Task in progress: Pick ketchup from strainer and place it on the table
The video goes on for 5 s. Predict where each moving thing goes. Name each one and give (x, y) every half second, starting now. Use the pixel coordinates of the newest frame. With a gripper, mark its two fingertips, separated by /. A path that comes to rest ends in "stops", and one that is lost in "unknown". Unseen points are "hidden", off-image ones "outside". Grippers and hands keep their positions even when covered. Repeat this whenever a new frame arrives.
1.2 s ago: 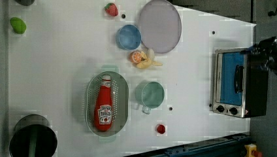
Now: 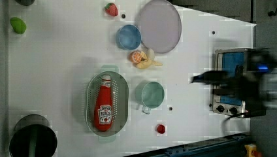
red ketchup bottle: (104, 105) (104, 105) (104, 105) (104, 105) (104, 105) (103, 104) (104, 115) (117, 117) (151, 94) (192, 73) (211, 69)
green oval strainer: (107, 104) (107, 104) (107, 104) (107, 104) (108, 104) (108, 104) (105, 106) (103, 109) stops
black robot gripper: (191, 80)/(213, 92) (149, 94)/(169, 103) (109, 107)/(128, 112) (99, 104)/(117, 106) (93, 104)/(112, 105) (96, 102)/(109, 104) (96, 111)/(112, 114) (107, 113)/(125, 116) (142, 88)/(159, 92) (184, 67)/(199, 71) (204, 64)/(218, 66)

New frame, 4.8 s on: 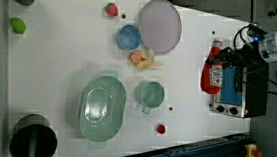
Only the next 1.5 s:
red ketchup bottle: (213, 68) (207, 71) (185, 80) (174, 80)
black robot gripper: (206, 62)/(220, 65) (201, 66)/(214, 69) (185, 76)/(199, 80) (189, 74)/(204, 78)

